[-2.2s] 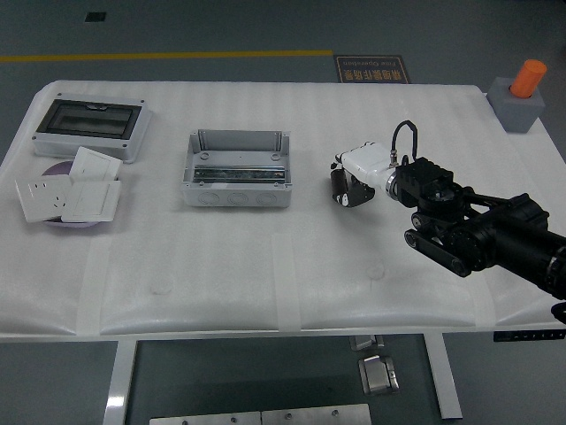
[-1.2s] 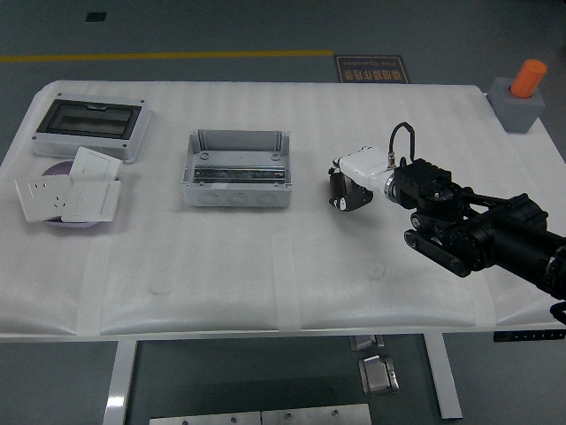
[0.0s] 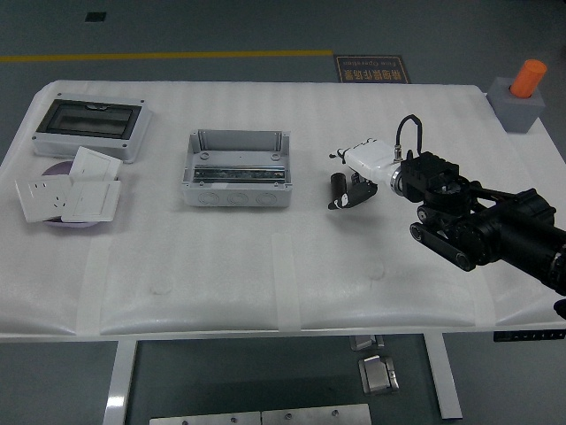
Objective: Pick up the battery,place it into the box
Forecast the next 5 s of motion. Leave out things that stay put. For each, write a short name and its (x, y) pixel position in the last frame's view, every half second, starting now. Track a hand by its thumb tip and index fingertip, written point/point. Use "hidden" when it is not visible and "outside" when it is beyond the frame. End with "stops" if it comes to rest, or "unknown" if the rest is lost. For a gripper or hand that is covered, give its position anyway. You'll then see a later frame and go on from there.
dark brown cylindrical battery: (339, 188) (339, 188) (338, 189) (335, 189) (328, 181) (304, 152) (266, 146) (252, 179) stops
white five-fingered robot hand: (328, 207)/(330, 156) (333, 206)/(335, 167) (334, 205)/(337, 173) (330, 205)/(333, 173) (324, 198)/(326, 165) (301, 171)/(301, 132) (263, 162)/(264, 120) (252, 173)/(251, 126) (291, 179)/(300, 124) (341, 194)/(352, 146) (357, 203)/(369, 159)

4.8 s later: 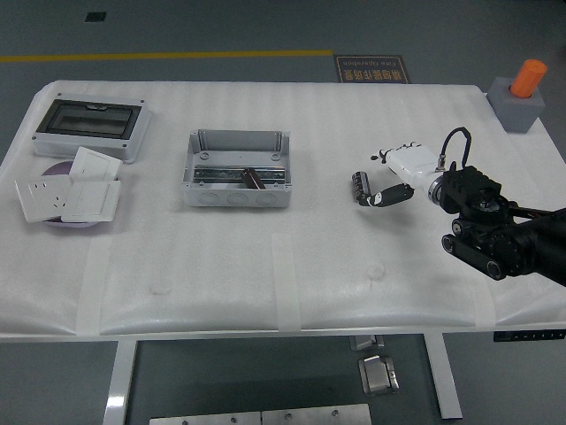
white five-fingered robot hand: (359, 202)/(371, 158) (352, 204)/(363, 160) (353, 205)/(362, 164) (358, 201)/(362, 169) (356, 199)/(358, 169) (359, 202)/(358, 174) (368, 200)/(361, 175) (363, 187)/(359, 170) (345, 197)/(353, 148) (355, 208)/(361, 159) (354, 212)/(358, 167)

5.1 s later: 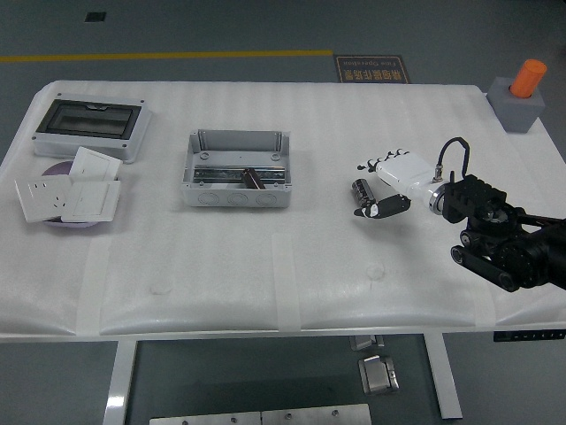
white five-fingered robot hand: (354, 212)/(357, 168) (374, 202)/(366, 176) (375, 202)/(365, 177) (376, 200)/(367, 177) (370, 203)/(362, 180) (347, 206)/(347, 168) (358, 209)/(361, 170) (356, 208)/(357, 170) (356, 208)/(357, 172) (352, 211)/(354, 177) (354, 212)/(356, 180)

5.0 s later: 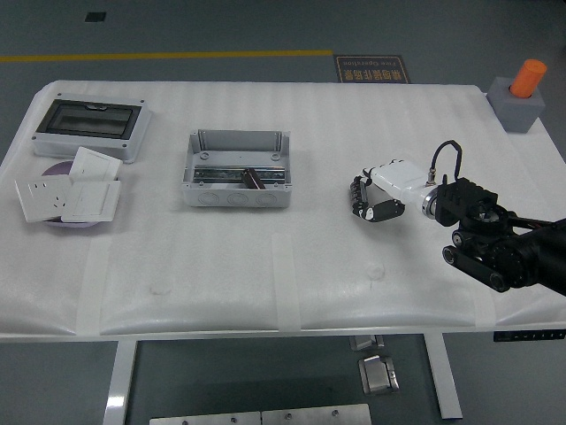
dark cylindrical battery with grey stripe: (359, 197) (359, 198) (360, 199) (344, 187) (307, 156) (271, 148) (271, 165) (272, 182) stops
white five-fingered robot hand: (354, 212)/(356, 180) (354, 213)/(356, 182) (354, 213)/(356, 184) (339, 202)/(341, 171) (303, 172)/(304, 138) (268, 164)/(268, 129) (269, 178)/(270, 140) (269, 179)/(275, 129) (310, 157)/(329, 108) (359, 138)/(384, 94) (394, 139)/(420, 106)

